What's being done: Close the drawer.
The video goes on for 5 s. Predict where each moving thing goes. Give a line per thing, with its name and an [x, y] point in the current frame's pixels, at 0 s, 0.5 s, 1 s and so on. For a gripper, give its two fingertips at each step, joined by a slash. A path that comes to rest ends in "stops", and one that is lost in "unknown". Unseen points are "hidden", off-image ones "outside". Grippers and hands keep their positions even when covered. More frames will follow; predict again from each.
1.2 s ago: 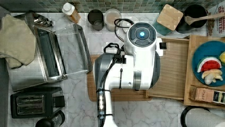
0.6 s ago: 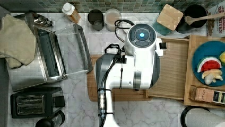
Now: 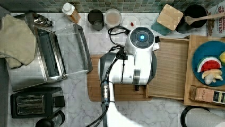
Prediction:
wooden drawer with black handle: [168, 68] [168, 68] [168, 68] [168, 68] [168, 68] [171, 68] [176, 68] [186, 69] [195, 70] [204, 70] [205, 71]
gripper: [133, 59]/[130, 57] [131, 62]/[128, 61] [132, 62]/[130, 61] [132, 64]/[129, 63] [133, 62]/[130, 61] [138, 65]/[136, 64] [144, 65]/[142, 65] [160, 67]/[158, 66] [175, 68]/[172, 68] stops

